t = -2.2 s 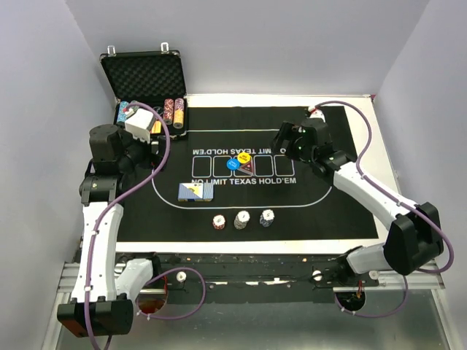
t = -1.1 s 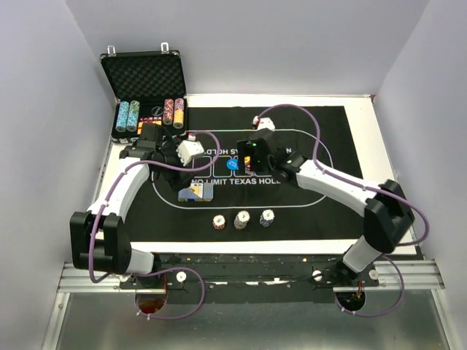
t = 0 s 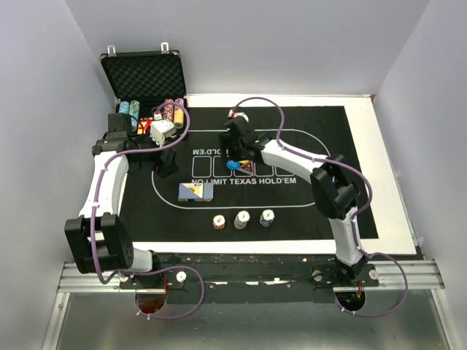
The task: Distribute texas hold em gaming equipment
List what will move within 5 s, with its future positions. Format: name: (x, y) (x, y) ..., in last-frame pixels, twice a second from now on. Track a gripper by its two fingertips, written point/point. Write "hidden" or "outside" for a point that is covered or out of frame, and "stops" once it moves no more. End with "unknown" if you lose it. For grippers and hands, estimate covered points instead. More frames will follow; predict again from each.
blue round blind button: (233, 164) hidden hidden hidden hidden (174, 172) stops
left gripper: (162, 178)/(177, 171) (161, 178)/(177, 170) (161, 178)/(177, 170) (161, 177)/(176, 169) (149, 174)/(163, 165) (149, 175)/(164, 166) (162, 179)/(178, 171) (176, 182)/(189, 176) (185, 185)/(196, 181) (191, 189)/(201, 184) (189, 186)/(199, 182)
right gripper: (223, 160)/(238, 163) (224, 168)/(238, 168) (224, 169)/(236, 168) (215, 168)/(227, 168) (183, 174)/(194, 174) (178, 172)/(189, 171) (220, 155)/(235, 157) (232, 156)/(245, 157) (239, 158)/(251, 159) (244, 159)/(256, 159) (240, 166)/(253, 166)

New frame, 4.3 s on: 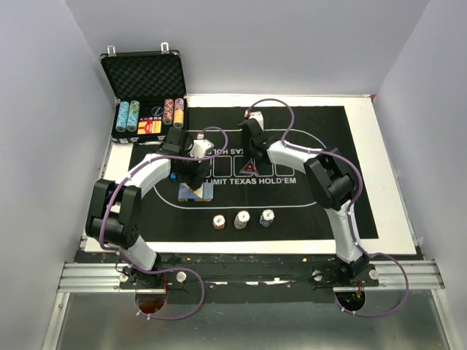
red and black triangular marker: (249, 168) (249, 168) (249, 168) (249, 168) hidden (291, 195) hidden hidden (291, 195) stops
left gripper: (192, 190)/(201, 185) (189, 187)/(199, 183) (187, 183)/(197, 180) (187, 184)/(196, 181) (186, 185)/(195, 182) (187, 184)/(196, 180) (191, 178)/(202, 174) (181, 176)/(193, 170) (167, 171)/(181, 164) (166, 189)/(182, 179) (185, 206)/(199, 191)
right gripper: (245, 157)/(257, 157) (241, 163)/(254, 164) (237, 170)/(251, 171) (244, 175)/(257, 176) (265, 185)/(277, 186) (281, 194)/(294, 195) (280, 198)/(293, 201) (259, 183)/(272, 187) (230, 174)/(243, 177) (217, 173)/(229, 175) (265, 143)/(276, 147)

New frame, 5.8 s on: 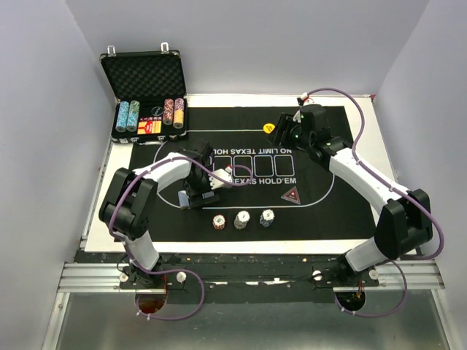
blue playing card box: (196, 197) (196, 197) (196, 197) (196, 197) (196, 198) (196, 200) (190, 211) (183, 218) stops
left gripper: (199, 207)/(196, 189) (199, 206)/(196, 188) (193, 216)/(190, 195) (197, 210)/(194, 191) (200, 207)/(196, 189) (199, 209)/(196, 191) (195, 219)/(191, 201) (188, 225)/(185, 207) (180, 216)/(181, 200) (171, 200)/(179, 188) (162, 185)/(176, 176)
right gripper: (273, 141)/(283, 147) (274, 141)/(285, 146) (274, 141)/(285, 146) (275, 143)/(285, 148) (275, 143)/(285, 148) (275, 142)/(285, 148) (275, 143)/(285, 148) (257, 150)/(268, 155) (237, 169)/(250, 173) (226, 194)/(239, 195) (214, 218)/(228, 218)

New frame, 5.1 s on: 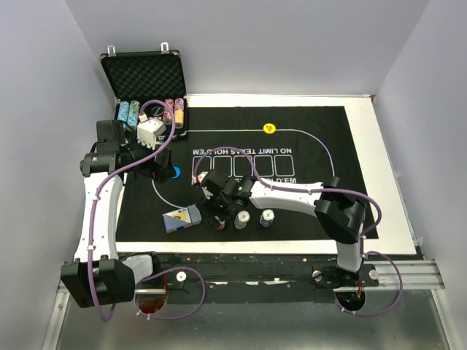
right gripper: (212, 223)/(225, 222) (212, 225)/(225, 223) (212, 225)/(225, 223) (212, 222)/(225, 221) (212, 222)/(225, 221) (212, 222)/(225, 221) (212, 222)/(225, 221) (212, 222)/(225, 220) (209, 213)/(222, 212) (199, 198)/(211, 197) (187, 184)/(200, 182)

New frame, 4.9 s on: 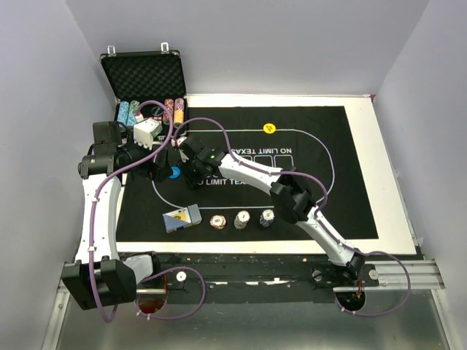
red and white poker chip: (217, 222) (217, 222) (217, 222) (217, 222) (217, 222) hidden hidden hidden hidden hidden (281, 133)
right gripper: (188, 184)/(201, 182) (184, 184)/(198, 184) (195, 191)/(210, 192) (203, 208)/(219, 208) (207, 228)/(223, 227) (211, 227)/(224, 224) (212, 224)/(225, 222) (235, 182)/(248, 181) (261, 133)/(274, 133) (273, 132)/(286, 132) (276, 133)/(291, 134)

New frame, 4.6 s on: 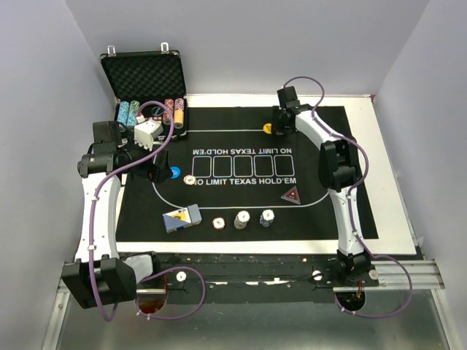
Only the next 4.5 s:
red and white poker chip: (219, 223) (219, 223) (219, 223) hidden hidden hidden hidden hidden hidden (308, 191)
right gripper: (274, 133)/(287, 133) (276, 133)/(292, 134) (215, 176)/(230, 177) (214, 194)/(228, 193) (214, 211)/(227, 210) (213, 226)/(225, 224) (213, 224)/(225, 222) (241, 196)/(253, 195) (269, 177)/(281, 175) (296, 189)/(309, 188)

